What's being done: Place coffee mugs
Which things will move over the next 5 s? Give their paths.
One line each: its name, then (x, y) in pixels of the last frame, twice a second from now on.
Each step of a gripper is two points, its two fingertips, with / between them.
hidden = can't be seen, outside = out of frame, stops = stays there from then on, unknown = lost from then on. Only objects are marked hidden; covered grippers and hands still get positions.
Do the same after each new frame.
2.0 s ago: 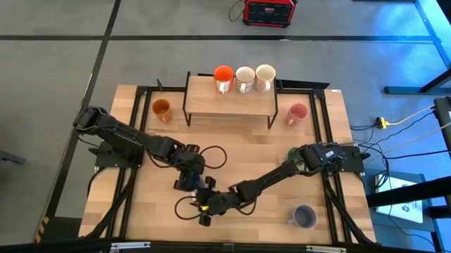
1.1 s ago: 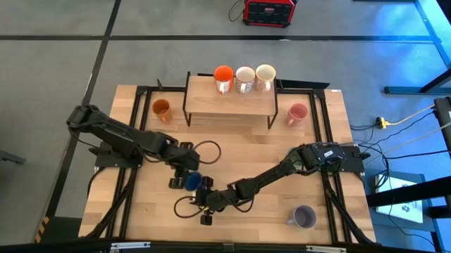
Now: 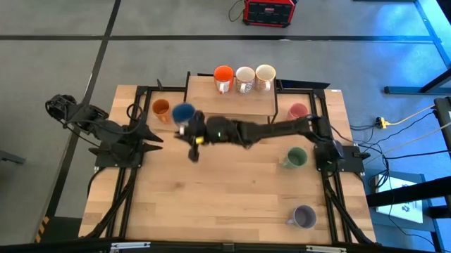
blue mug with white handle: (184, 116) (193, 83) (195, 81) (199, 77) stops
robot's left gripper: (164, 142)/(163, 148) (165, 136)/(165, 142) (165, 133)/(166, 139) (165, 132)/(166, 138) (165, 132)/(166, 138) (166, 132)/(166, 138) (166, 132)/(166, 138) (166, 132)/(166, 138) (166, 132)/(166, 138) (164, 131)/(165, 137) (172, 157)/(171, 162)
robot's right gripper: (174, 137)/(175, 136) (183, 102)/(183, 101) (185, 97)/(185, 96) (187, 91)/(188, 90) (187, 94)/(187, 93) (188, 93)/(188, 92) (187, 96)/(190, 90) (187, 99)/(192, 91) (194, 96)/(200, 88) (195, 114)/(200, 104) (203, 169)/(206, 157)

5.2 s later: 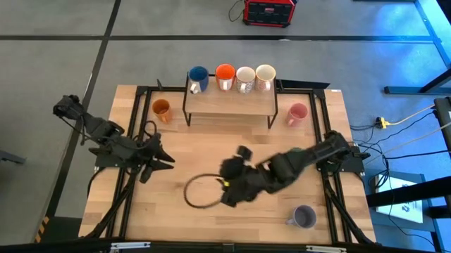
green mug: (295, 157) hidden hidden (295, 157) (295, 157) (292, 157) (289, 157) hidden (270, 160) stops
robot's left gripper: (175, 162)/(174, 168) (179, 158)/(179, 164) (182, 148)/(183, 153) (186, 147)/(187, 152) stops
robot's right gripper: (217, 178)/(222, 167) (263, 174)/(270, 166) (287, 156)/(296, 153) (290, 155)/(299, 153) (288, 157)/(298, 155) (281, 159)/(290, 158) (284, 159)/(286, 159) (270, 166)/(270, 165) (269, 168)/(270, 167) (270, 169)/(273, 161) (280, 177)/(286, 171)

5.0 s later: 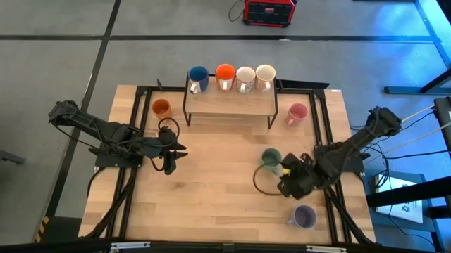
green mug: (270, 160) (270, 160) (270, 160) (269, 160) (263, 165) (257, 157) (258, 128) (263, 107) (265, 103) stops
robot's right gripper: (280, 177)/(286, 171) (278, 179)/(283, 173) (272, 176)/(277, 169) (272, 172)/(273, 171) (269, 177)/(269, 176) (260, 175)/(261, 174) (259, 142)/(260, 141) (266, 117)/(267, 117) (264, 116)/(265, 116) (265, 113)/(266, 113) (263, 117)/(271, 114)

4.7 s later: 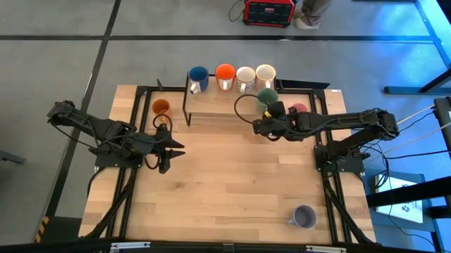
robot's right gripper: (264, 114)/(267, 112) (264, 117)/(272, 113) (262, 117)/(270, 111) (260, 125)/(268, 119) (257, 151)/(263, 143) (284, 207)/(290, 201) (289, 216)/(299, 214) (291, 214)/(293, 213) (267, 199)/(267, 199) (249, 181)/(249, 181) (243, 179)/(245, 177)

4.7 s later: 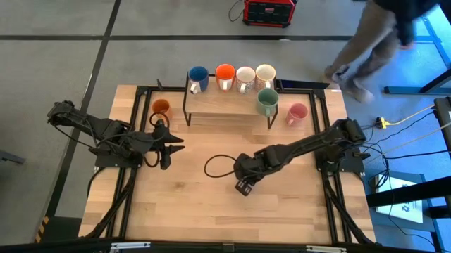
purple mug: hidden hidden (249, 171) (249, 171) (249, 171) (248, 170) (245, 168) (243, 147) (242, 113) (244, 100) (244, 100)
robot's left gripper: (184, 141)/(185, 147) (184, 141)/(185, 146) (184, 142)/(185, 147) (184, 146)/(185, 151) (184, 146)/(185, 151) (185, 145)/(185, 151) (185, 144)/(185, 150) (178, 141)/(178, 146) (175, 137)/(175, 142) stops
robot's right gripper: (246, 179)/(246, 179) (242, 180)/(246, 176) (246, 184)/(251, 178) (256, 195)/(263, 190) (248, 190)/(254, 185) (247, 184)/(249, 182) (246, 183)/(247, 182) (240, 168)/(241, 167) (239, 127)/(240, 127) (240, 112)/(241, 112) (241, 112)/(242, 112)

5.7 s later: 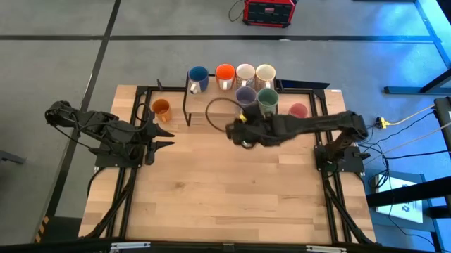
pink mug: (297, 115) (297, 115) (297, 115) (297, 115) (297, 115) (296, 115) (296, 117) (290, 129) (277, 139) (264, 149) (256, 155)
robot's left gripper: (175, 137)/(175, 142) (175, 134)/(175, 140) (174, 128)/(175, 134) (172, 119)/(174, 125) (171, 118)/(174, 123) (171, 118)/(173, 123) (171, 118)/(173, 123) stops
robot's right gripper: (236, 119)/(244, 116) (267, 135)/(276, 133) (295, 130)/(303, 132) (306, 116)/(312, 121) (302, 114)/(307, 120) (300, 115)/(305, 119) (304, 118)/(305, 118) (300, 125)/(300, 125) (281, 137)/(281, 137) (273, 147)/(273, 146) (252, 155)/(252, 155)

